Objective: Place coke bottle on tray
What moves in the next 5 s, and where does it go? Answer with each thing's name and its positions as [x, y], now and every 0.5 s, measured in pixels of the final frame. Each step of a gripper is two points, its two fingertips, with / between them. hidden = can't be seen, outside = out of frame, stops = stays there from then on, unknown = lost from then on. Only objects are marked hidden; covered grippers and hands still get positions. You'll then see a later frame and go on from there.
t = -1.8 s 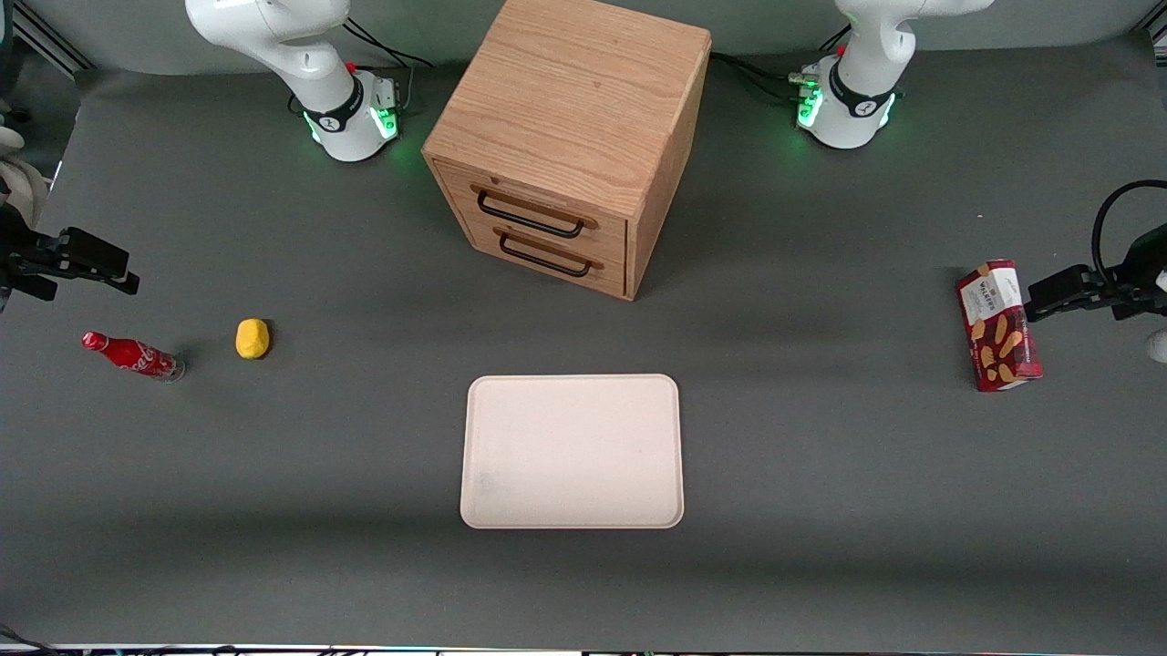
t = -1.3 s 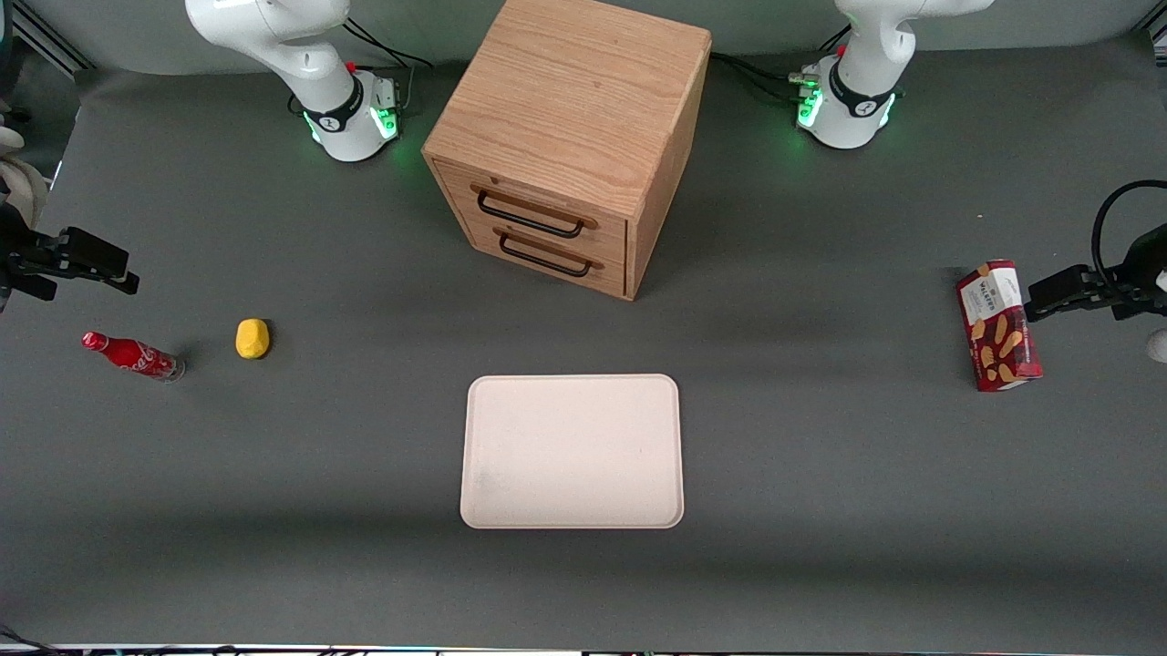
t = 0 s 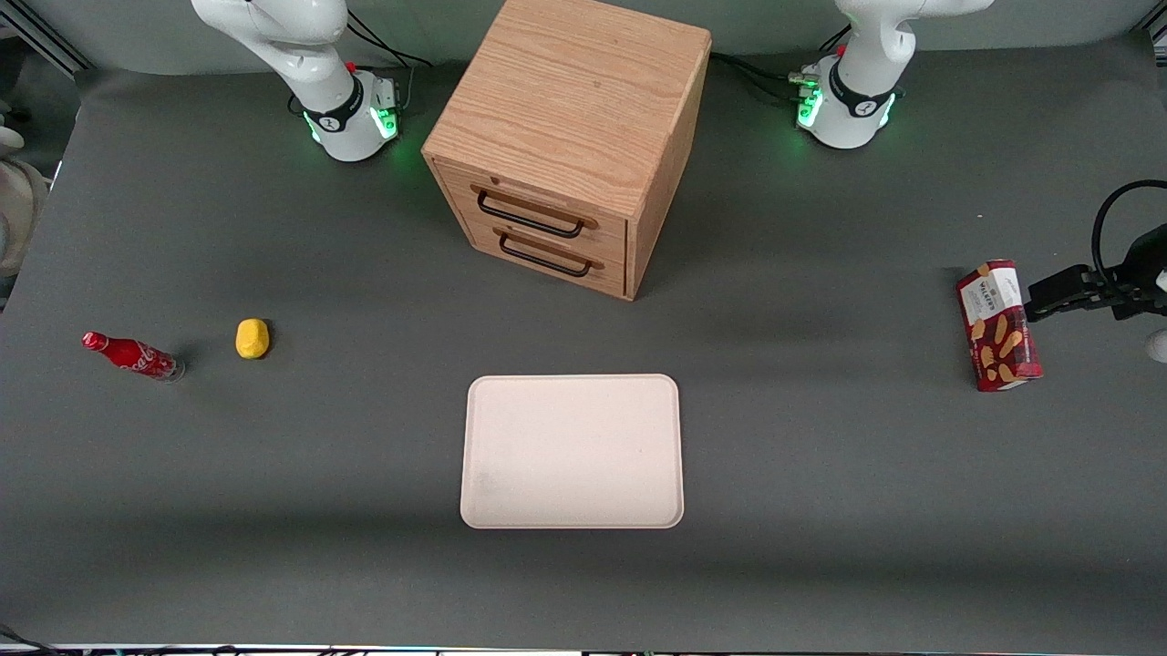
red coke bottle: [139, 357] [139, 357] [139, 357] [139, 357] [139, 357] [139, 357] [139, 357] [136, 357] [87, 339] [7, 283] [29, 266]
gripper: outside outside outside/[14, 293] [27, 332]/[84, 318] [63, 350]/[115, 336] [69, 351]/[119, 338] [85, 350]/[120, 341] [96, 350]/[112, 345] [35, 333]/[54, 326] outside outside

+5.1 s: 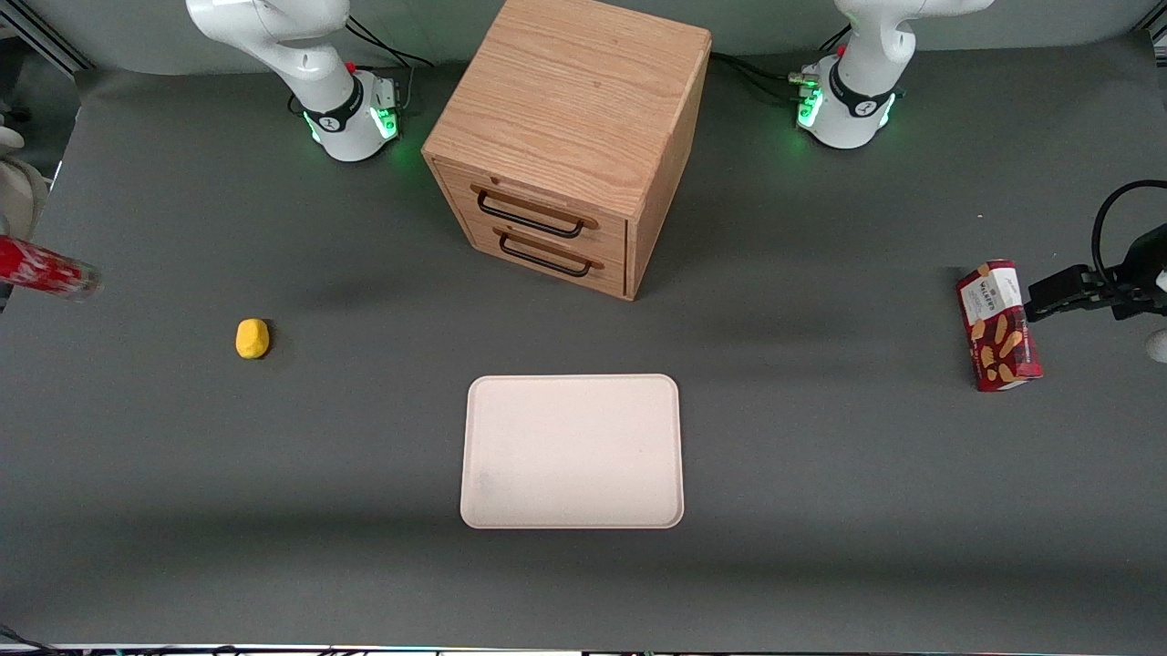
red coke bottle: [31, 264] [225, 298] [371, 339] [422, 391] [470, 441] [480, 461] stops
gripper: outside [186, 294]/[213, 291] [349, 302]/[374, 303] [395, 373]/[418, 374] [442, 433]/[463, 435] [451, 455]/[470, 458] [449, 455]/[476, 458] [434, 451]/[481, 457] [321, 349]/[386, 360] [165, 262]/[236, 270] [87, 251]/[152, 251]

